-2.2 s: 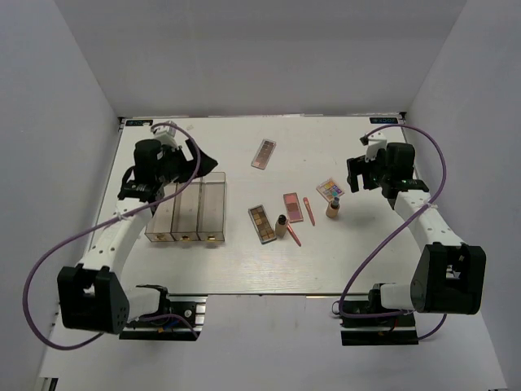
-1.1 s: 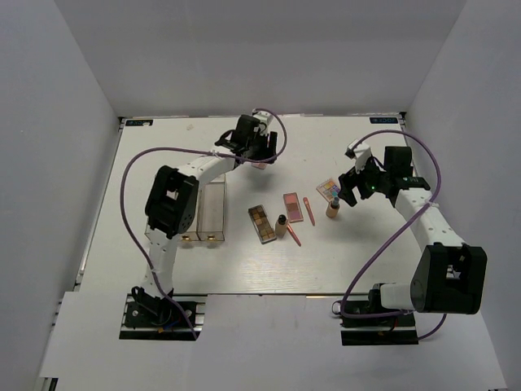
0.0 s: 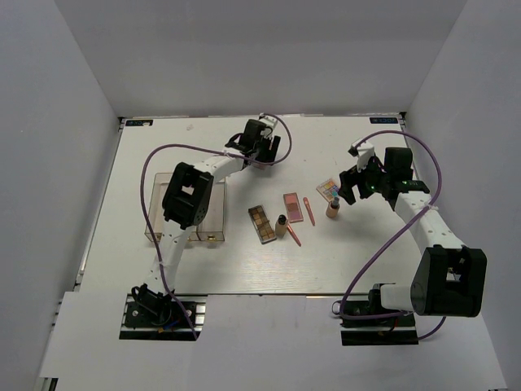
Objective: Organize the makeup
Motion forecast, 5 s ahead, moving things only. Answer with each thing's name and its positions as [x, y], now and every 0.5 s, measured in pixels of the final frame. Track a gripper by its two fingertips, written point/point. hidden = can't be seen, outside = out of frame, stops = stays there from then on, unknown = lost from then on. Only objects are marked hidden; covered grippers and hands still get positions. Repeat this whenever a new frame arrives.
slim pink eyeshadow palette: [264, 154] [264, 154] hidden hidden [166, 202] [166, 206] [166, 209] [166, 209] [166, 209] hidden hidden
robot's left gripper: [256, 151]/[273, 157] [257, 156]/[269, 160] [243, 141]/[257, 143] [170, 168]/[186, 166] [155, 199]/[171, 197] [154, 201]/[170, 200] [151, 194]/[171, 192] [205, 161]/[218, 160] [247, 194]/[262, 190] [254, 213]/[273, 208] [249, 218]/[268, 213]
robot's right gripper: [339, 192]/[358, 179] [339, 194]/[358, 181] [338, 192]/[356, 178] [334, 194]/[352, 180] [334, 198]/[351, 184] [333, 198]/[350, 185] [332, 199]/[348, 185] [331, 196]/[348, 183] [336, 190]/[351, 181] stops

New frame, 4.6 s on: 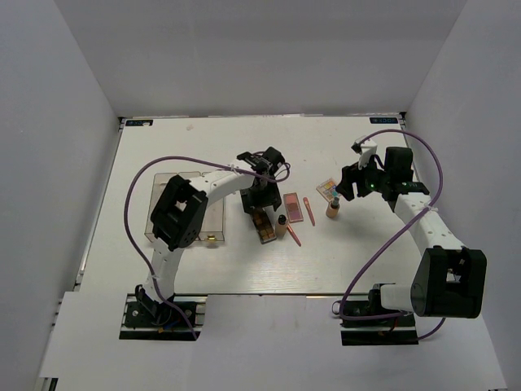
brown eyeshadow palette: [262, 224] [262, 225] [260, 227] [250, 185] [205, 185] [158, 197] [160, 201] [164, 208] stops
robot's left gripper: [254, 214]/[273, 210] [248, 220]/[268, 215] [250, 224]/[264, 221] [246, 186]/[262, 184] [175, 159]/[191, 155] [148, 190]/[165, 188] [150, 193]/[166, 194] [150, 197]/[171, 198] [152, 170]/[178, 164] [162, 173]/[186, 163] [161, 180]/[185, 169]
robot's right gripper: [337, 188]/[353, 179] [337, 187]/[353, 178] [337, 187]/[353, 178] [336, 187]/[352, 178] [336, 187]/[352, 178] [336, 189]/[352, 180] [335, 189]/[352, 180] [333, 188]/[351, 175] [313, 177]/[328, 162] [285, 191]/[297, 184] [284, 209]/[302, 203]

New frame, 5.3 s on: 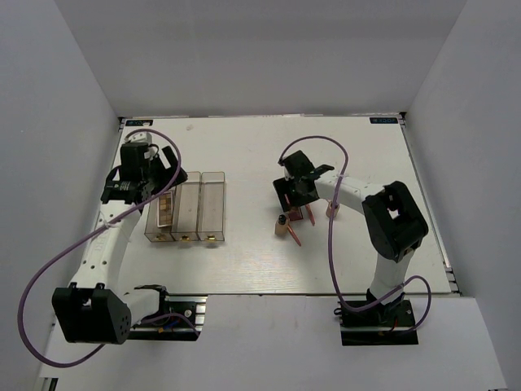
pink blush palette: [293, 207] [293, 207] [292, 203] [258, 152] [195, 169] [169, 190] [164, 195] [165, 196] [165, 202] stops
robot's left gripper: [161, 185]/[185, 174] [161, 190]/[184, 178] [162, 184]/[185, 172] [158, 173]/[181, 161] [147, 154]/[172, 146] [140, 162]/[166, 154] [139, 165]/[166, 157] [140, 166]/[167, 158] [141, 166]/[168, 159] [147, 159]/[172, 151] [191, 155]/[196, 152]
robot's right gripper: [285, 209]/[303, 203] [285, 208]/[300, 203] [286, 206]/[298, 200] [252, 153]/[262, 145] [185, 175]/[193, 168] [157, 189]/[165, 184] [144, 193]/[152, 189] [148, 189]/[157, 185] [149, 197]/[164, 188] [162, 180]/[175, 167] [285, 113]/[290, 110]

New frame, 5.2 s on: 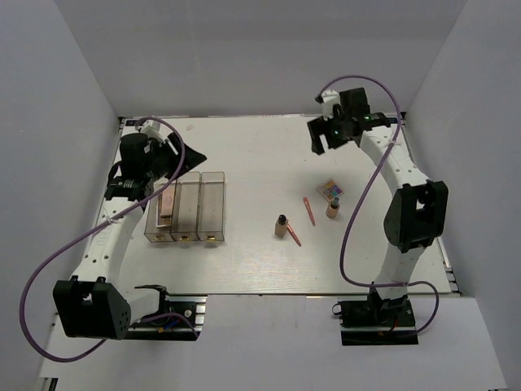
multicolored square eyeshadow palette: [330, 190] [330, 190] [330, 190] [330, 188] [319, 173] [275, 158] [198, 170] [171, 192] [158, 204] [161, 208] [162, 212]
robot's left gripper: [194, 164]/[205, 157] [199, 180]/[214, 171] [198, 184]/[214, 176] [198, 186]/[215, 178] [198, 182]/[215, 174] [189, 149]/[206, 147] [179, 142]/[197, 146] [176, 147]/[194, 151] stops
robot's right gripper: [313, 149]/[333, 140] [333, 193]/[350, 183] [323, 195]/[338, 185] [321, 196]/[335, 183] [319, 194]/[331, 182] [272, 161]/[280, 146] [185, 178]/[187, 162] [148, 207]/[150, 188] [144, 205]/[148, 185] [150, 210]/[154, 190] [159, 216]/[163, 194]

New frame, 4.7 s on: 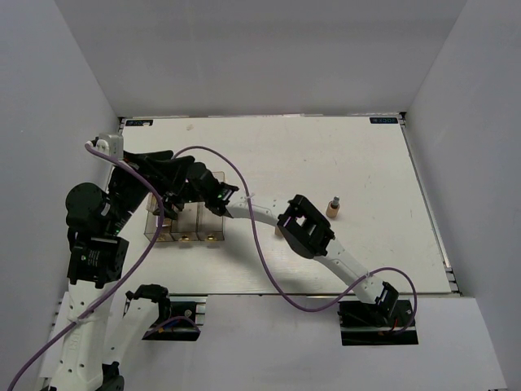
foundation bottle with black cap: [281, 226] [281, 226] [281, 226] [281, 226] [281, 226] [280, 225] [278, 220] hidden [184, 200] [186, 205] [186, 207]
robot's left gripper: [172, 150]/[192, 155] [175, 147]/[194, 150] [197, 141]/[199, 142] [253, 177]/[258, 176] [274, 208]/[295, 211] [273, 223]/[293, 229] [273, 220]/[282, 223] [218, 176]/[229, 174] [175, 193]/[185, 191] [174, 201]/[196, 196] [186, 186]/[208, 180]
robot's right gripper: [153, 212]/[157, 192] [158, 208]/[163, 185] [205, 130]/[205, 130] [299, 136]/[315, 123] [328, 158]/[344, 148] [332, 164]/[349, 156] [333, 170]/[347, 162] [332, 183]/[336, 179] [327, 194]/[336, 181] [333, 197]/[346, 179] [330, 210]/[342, 194]

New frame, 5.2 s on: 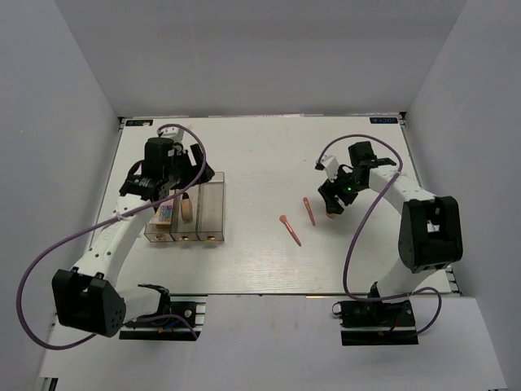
foundation bottle with silver cap: [333, 208] [319, 195] [263, 173] [212, 194] hidden [189, 223] [189, 226] [189, 226] [189, 226] hidden hidden
robot's left gripper: [191, 178]/[212, 172] [196, 182]/[216, 178] [199, 176]/[217, 180] [189, 176]/[209, 182] [187, 181]/[208, 186] [190, 182]/[211, 184] [212, 179]/[222, 180] [253, 197]/[265, 194] [281, 216]/[294, 213] [275, 229]/[288, 226] [283, 234]/[296, 230]
robot's right gripper: [328, 212]/[338, 197] [326, 204]/[331, 197] [254, 179]/[254, 170] [198, 197]/[198, 189] [179, 216]/[179, 207] [183, 216]/[186, 202] [220, 161]/[220, 161] [285, 163]/[289, 160] [320, 166]/[326, 164] [325, 176]/[331, 175] [324, 181]/[330, 179]

